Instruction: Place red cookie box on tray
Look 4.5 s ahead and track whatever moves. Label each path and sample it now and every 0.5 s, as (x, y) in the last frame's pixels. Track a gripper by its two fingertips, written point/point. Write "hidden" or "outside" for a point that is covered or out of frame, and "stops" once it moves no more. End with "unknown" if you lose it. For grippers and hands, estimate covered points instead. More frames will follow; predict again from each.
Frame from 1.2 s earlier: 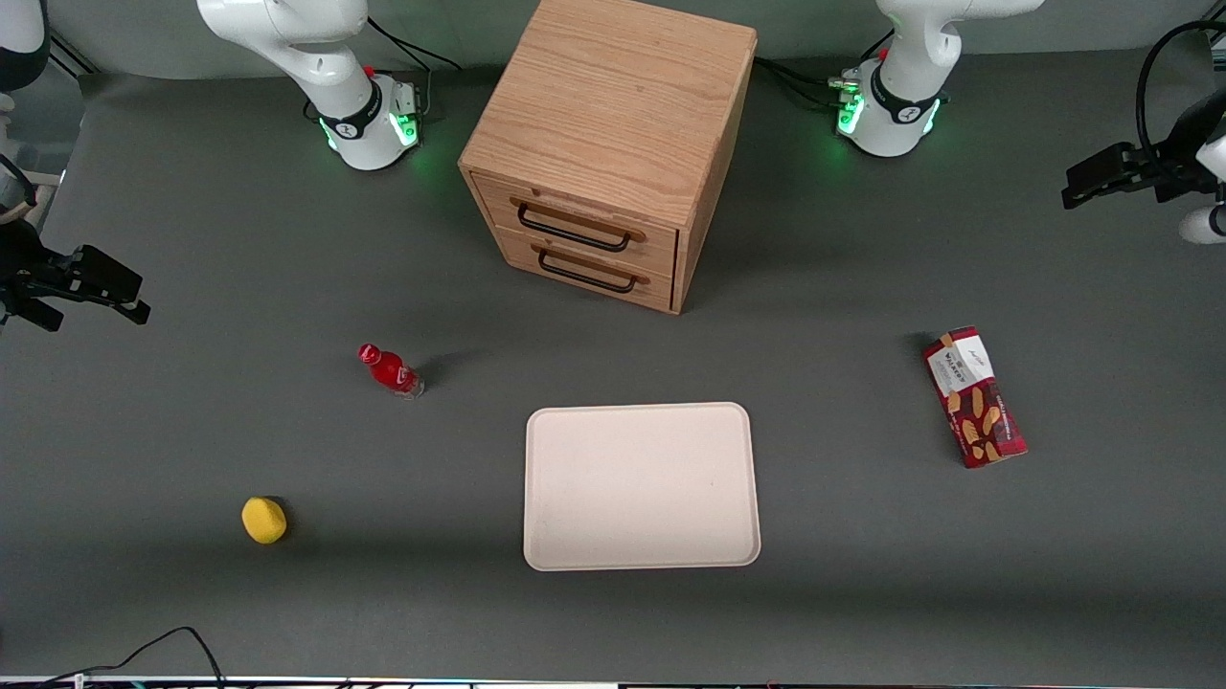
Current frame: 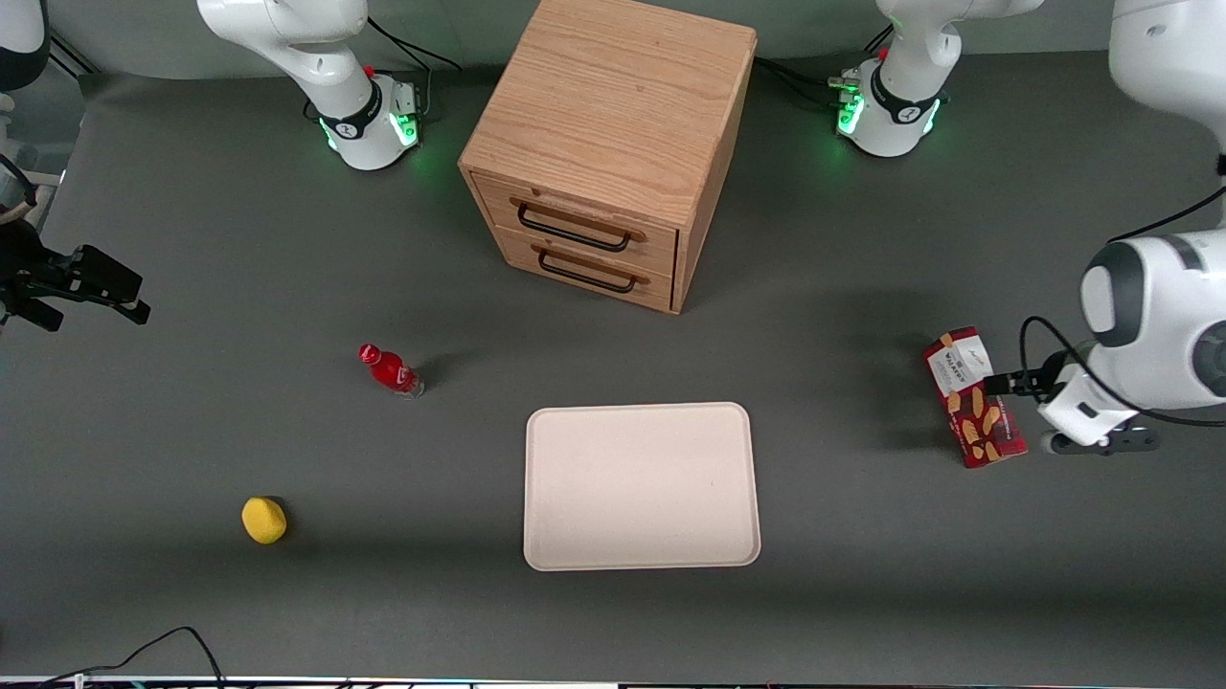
red cookie box: (975, 398) (976, 398) (1000, 387) (1034, 356) (906, 333) (774, 426) (737, 465) stops
gripper: (990, 388)/(1050, 384) (960, 403)/(1003, 400) (985, 397)/(992, 397) (1053, 360)/(1062, 359) (896, 346)/(905, 344) (761, 445)/(769, 444) (735, 470)/(741, 469) (723, 473)/(765, 466) (809, 430)/(872, 416) (1013, 304)/(1093, 297)

